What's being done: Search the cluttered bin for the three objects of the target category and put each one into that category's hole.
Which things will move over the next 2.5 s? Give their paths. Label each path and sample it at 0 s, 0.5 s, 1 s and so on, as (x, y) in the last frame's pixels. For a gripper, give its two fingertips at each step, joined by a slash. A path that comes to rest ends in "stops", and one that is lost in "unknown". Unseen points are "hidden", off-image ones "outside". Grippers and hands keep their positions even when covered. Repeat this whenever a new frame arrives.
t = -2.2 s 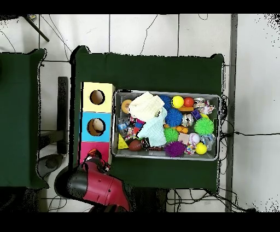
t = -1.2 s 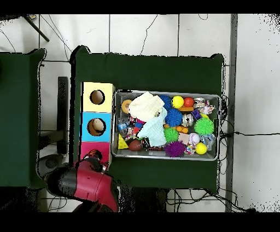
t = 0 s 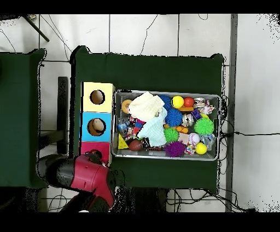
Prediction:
gripper: (103, 156)/(110, 161) (103, 156)/(110, 161) (100, 156)/(108, 161) (97, 155)/(105, 160) (96, 154)/(104, 159) (95, 154)/(103, 159)

